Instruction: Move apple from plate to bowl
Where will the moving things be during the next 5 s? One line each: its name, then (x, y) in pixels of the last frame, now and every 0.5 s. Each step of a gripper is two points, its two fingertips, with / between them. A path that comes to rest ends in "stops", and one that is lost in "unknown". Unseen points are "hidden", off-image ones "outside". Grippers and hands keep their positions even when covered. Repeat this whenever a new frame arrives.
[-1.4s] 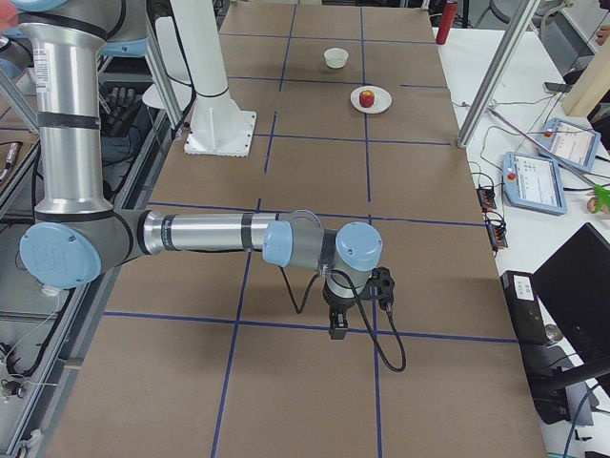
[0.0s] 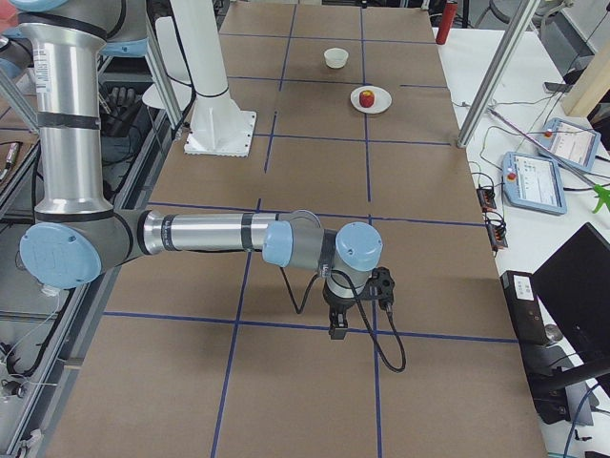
red apple: (366, 98) (366, 98) (366, 98) (366, 98) (366, 98) (366, 98) (366, 98) (365, 84) (364, 70) (354, 60) (340, 51)
robot's left gripper: (366, 11)/(364, 19) (369, 44)/(369, 53) (368, 70)/(369, 81) (366, 85)/(366, 97) (365, 91)/(365, 102) (366, 95)/(366, 106) (363, 99)/(364, 109) (368, 93)/(368, 101) (359, 66)/(358, 74) (338, 50)/(337, 57) (330, 49)/(329, 56)

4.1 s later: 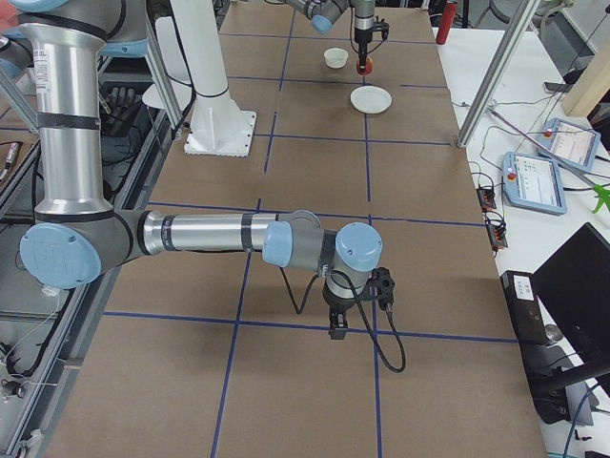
red apple: (364, 66) (350, 57) (337, 48) (334, 49) (335, 51) stops
robot's left gripper: (353, 60)/(352, 67) (333, 48)/(332, 55) (330, 50)/(329, 57) (332, 54)/(331, 61) (333, 54)/(331, 62) (333, 53)/(331, 62) (336, 48)/(334, 58) (351, 28)/(347, 38) (356, 9)/(351, 18) outside/(347, 4) outside/(344, 1)

